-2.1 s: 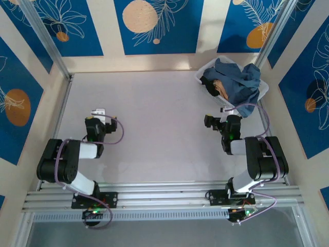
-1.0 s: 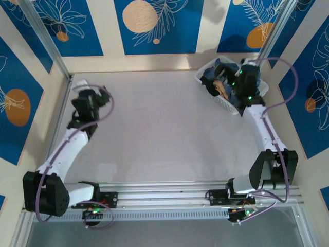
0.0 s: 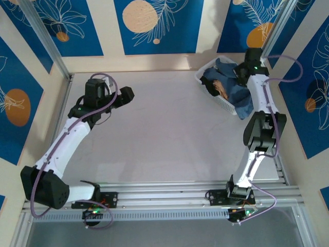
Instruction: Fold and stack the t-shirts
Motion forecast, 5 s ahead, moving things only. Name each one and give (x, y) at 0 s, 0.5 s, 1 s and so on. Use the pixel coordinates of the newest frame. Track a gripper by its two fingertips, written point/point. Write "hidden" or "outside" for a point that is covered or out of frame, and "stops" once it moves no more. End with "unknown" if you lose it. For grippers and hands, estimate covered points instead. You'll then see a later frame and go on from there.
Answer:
blue t-shirt: (236, 86) (182, 71) (153, 89) (162, 116) (164, 124) (161, 121) (150, 112) (135, 102) (140, 104) (158, 111) (181, 96)
robot's left gripper: (117, 100)/(131, 93) (108, 106)/(124, 98) (93, 108)/(111, 98) (117, 130)/(132, 123) (132, 138)/(142, 129) (135, 120)/(135, 120) (111, 86)/(111, 86) (93, 52)/(93, 52) (127, 66)/(127, 66) (118, 86)/(118, 86) (157, 59)/(157, 59)
robot's right gripper: (240, 74)/(240, 74) (191, 9)/(192, 9) (155, 37)/(156, 37) (180, 102)/(181, 102) (185, 106)/(186, 107) (186, 102)/(186, 102) (185, 85)/(185, 85) (182, 82)/(182, 83) (177, 106)/(178, 107) (186, 95)/(187, 96) (198, 67)/(199, 68)

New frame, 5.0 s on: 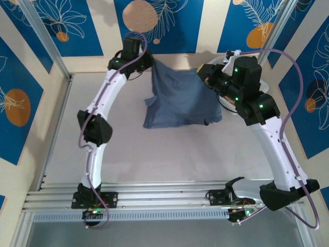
blue t-shirt: (182, 95) (168, 112) (148, 129) (147, 129) (147, 129) (146, 129) (154, 132) (166, 136) (168, 137) (150, 134) (145, 129)
robot's left gripper: (153, 61)/(153, 61) (133, 74)/(145, 63) (91, 113)/(104, 105) (138, 147)/(154, 145) (146, 152)/(153, 151) (128, 150)/(128, 150) (107, 142)/(108, 142) (134, 140)/(147, 138) (139, 157)/(148, 157) (115, 134)/(115, 134) (101, 109)/(101, 109)
robot's right gripper: (199, 69)/(199, 69) (139, 78)/(139, 79) (112, 112)/(123, 117) (174, 99)/(184, 104) (182, 120)/(190, 122) (189, 118)/(189, 118) (195, 111)/(195, 112) (190, 91)/(190, 91) (195, 92)/(195, 92) (204, 101)/(204, 102) (212, 130)/(212, 130)

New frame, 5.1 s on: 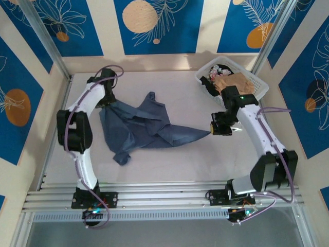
blue t-shirt: (144, 128) (153, 122) (153, 122) (154, 122) (152, 123) (155, 126) (160, 129) (162, 131) stops
robot's left gripper: (103, 105)/(103, 105) (100, 107)/(112, 103) (106, 142)/(115, 137) (109, 138)/(109, 138) (98, 124)/(98, 124) (104, 121)/(104, 121) (100, 127)/(100, 127) (105, 124)/(105, 124) (96, 130)/(108, 124) (95, 157)/(105, 150) (102, 146)/(102, 146)
robot's right gripper: (213, 132)/(213, 132) (216, 150)/(218, 157) (183, 128)/(194, 133) (175, 128)/(185, 128) (182, 121)/(183, 121) (191, 117)/(191, 117) (198, 114)/(198, 114) (198, 114)/(199, 114) (198, 114)/(202, 115) (199, 117)/(208, 120) (210, 156)/(217, 164)

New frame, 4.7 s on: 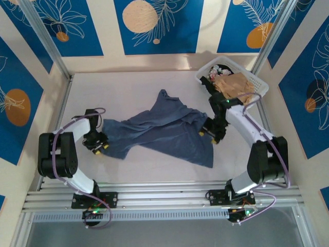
blue t-shirt: (163, 132) (163, 131) (163, 130) (160, 125) (147, 109) (123, 101) (124, 96) (116, 62) (123, 73) (137, 110) (141, 115)
robot's left gripper: (99, 151)/(105, 148) (103, 143)/(103, 143) (104, 142)/(104, 142) (103, 134)/(103, 134) (85, 86)/(85, 86) (52, 62)/(52, 62) (64, 34)/(64, 34) (34, 4)/(34, 4) (92, 119)/(92, 119) (61, 92)/(61, 92) (83, 49)/(83, 49)
robot's right gripper: (203, 135)/(211, 140) (206, 158)/(213, 166) (202, 163)/(209, 171) (201, 143)/(201, 144) (190, 76)/(190, 76) (192, 63)/(192, 64) (173, 44)/(173, 45) (191, 22)/(191, 23) (189, 93)/(190, 93) (189, 74)/(190, 74) (179, 48)/(179, 48)

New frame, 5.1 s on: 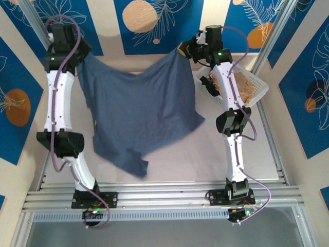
blue t-shirt: (139, 108) (128, 63) (134, 98) (137, 111) (135, 114) (132, 100) (128, 76) (127, 64) (139, 100) (147, 121) (149, 123)
robot's left gripper: (83, 48)/(83, 48) (45, 24)/(45, 24) (111, 145)/(111, 145) (117, 159)/(117, 159) (104, 158)/(104, 158) (80, 105)/(80, 105) (78, 22)/(78, 22) (68, 51)/(68, 51) (108, 157)/(108, 157) (111, 161)/(111, 161) (112, 160)/(112, 160)
robot's right gripper: (179, 47)/(179, 48) (202, 25)/(202, 26) (183, 100)/(184, 101) (196, 127)/(196, 128) (202, 136)/(202, 136) (187, 105)/(188, 105) (190, 43)/(191, 43) (196, 58)/(196, 58) (202, 122)/(203, 123) (211, 141)/(212, 141) (215, 146)/(216, 147)

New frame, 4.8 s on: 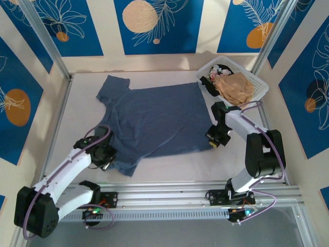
blue t-shirt: (149, 123) (150, 124) (151, 125) (150, 126) (147, 127) (147, 127) (145, 117) (143, 109) stops
robot's left gripper: (112, 160)/(112, 160) (104, 155)/(110, 146) (109, 124)/(110, 123) (98, 137)/(98, 136) (88, 139)/(91, 133) (107, 127)/(111, 122) (106, 116)/(110, 111) (100, 103)/(107, 96) (93, 148)/(99, 142) (96, 150)/(100, 145) (98, 146)/(98, 146)
robot's right gripper: (214, 144)/(214, 145) (212, 138)/(219, 143) (180, 114)/(185, 116) (170, 110)/(175, 112) (165, 113)/(170, 116) (170, 114)/(175, 117) (167, 112)/(172, 114) (167, 101)/(172, 104) (173, 110)/(179, 114) (187, 127)/(193, 132) (193, 128)/(198, 132)

